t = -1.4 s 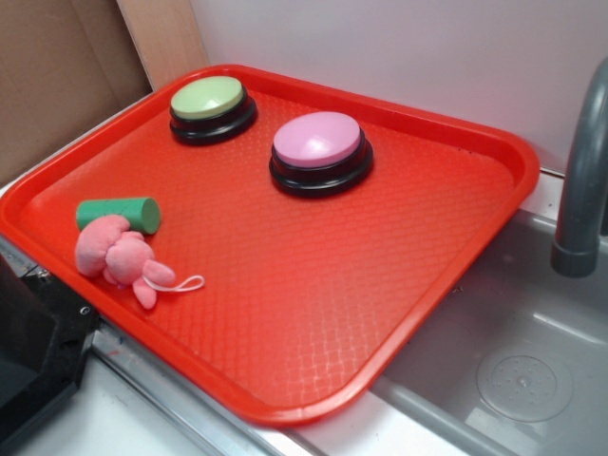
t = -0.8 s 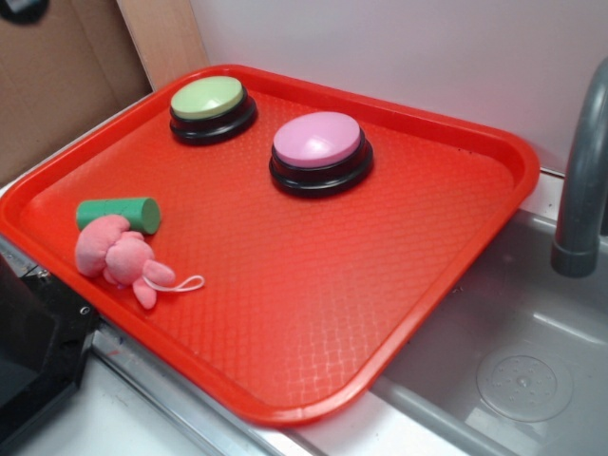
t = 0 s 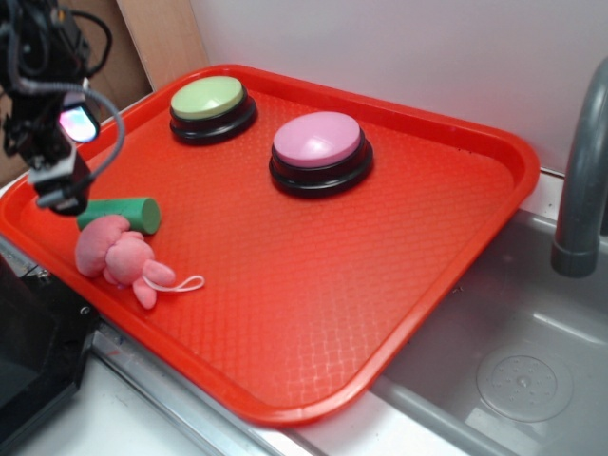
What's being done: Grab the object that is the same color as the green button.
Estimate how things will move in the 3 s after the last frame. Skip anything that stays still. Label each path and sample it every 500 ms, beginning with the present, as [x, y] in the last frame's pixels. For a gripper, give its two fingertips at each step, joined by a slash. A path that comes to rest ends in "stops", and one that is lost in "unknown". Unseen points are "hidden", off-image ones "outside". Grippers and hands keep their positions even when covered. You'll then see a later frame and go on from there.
green cylinder: [118, 216] [121, 215] [123, 214] [123, 210] [123, 198] [119, 154] [120, 78]
robot's right gripper: [96, 139]/[92, 194] [123, 181]/[109, 233] [137, 189]/[122, 239] [135, 204]/[131, 245] [138, 200]/[140, 234] [133, 160]/[145, 189] [132, 92]/[154, 107]

